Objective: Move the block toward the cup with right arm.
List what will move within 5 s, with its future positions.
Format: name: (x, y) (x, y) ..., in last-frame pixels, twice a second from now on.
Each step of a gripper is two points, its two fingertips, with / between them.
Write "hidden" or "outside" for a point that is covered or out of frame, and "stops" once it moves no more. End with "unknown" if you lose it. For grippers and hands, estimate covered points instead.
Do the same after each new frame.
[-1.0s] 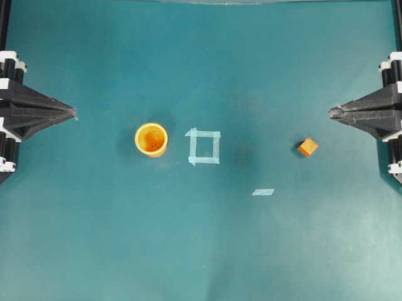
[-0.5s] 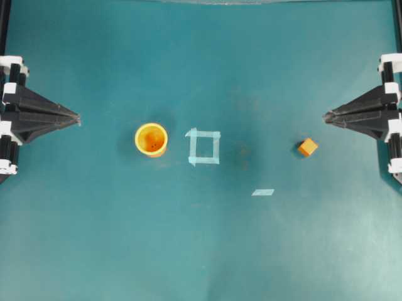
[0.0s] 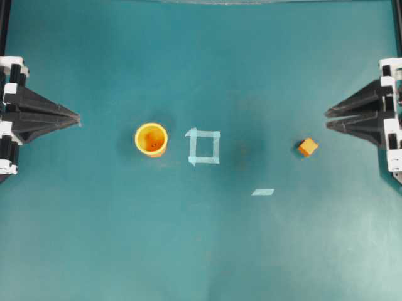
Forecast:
orange block: (307, 147) (307, 147) (307, 147) (307, 147) (309, 146) (310, 145) (311, 145) (301, 147) (253, 130) (202, 117) (164, 109)
robot's right gripper: (329, 137)/(328, 106) (319, 147)/(327, 113) (314, 150)/(335, 124) (296, 153)/(322, 126) (295, 156)/(320, 130) (294, 160)/(319, 134) (295, 161)/(319, 136) (292, 157)/(309, 139) (245, 144)/(259, 122) (193, 130)/(205, 103) (149, 123)/(162, 95)

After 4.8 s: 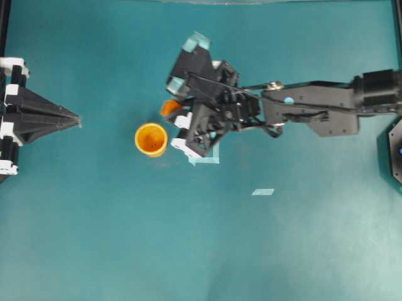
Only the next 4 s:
orange block: (171, 110) (152, 107) (146, 109) (140, 111) (137, 113) (139, 115) stops
robot's right gripper: (161, 125)/(174, 97) (141, 122)/(154, 94) (140, 128)/(153, 99) (127, 130)/(140, 101) (126, 129)/(139, 101) (128, 132)/(141, 103) stops

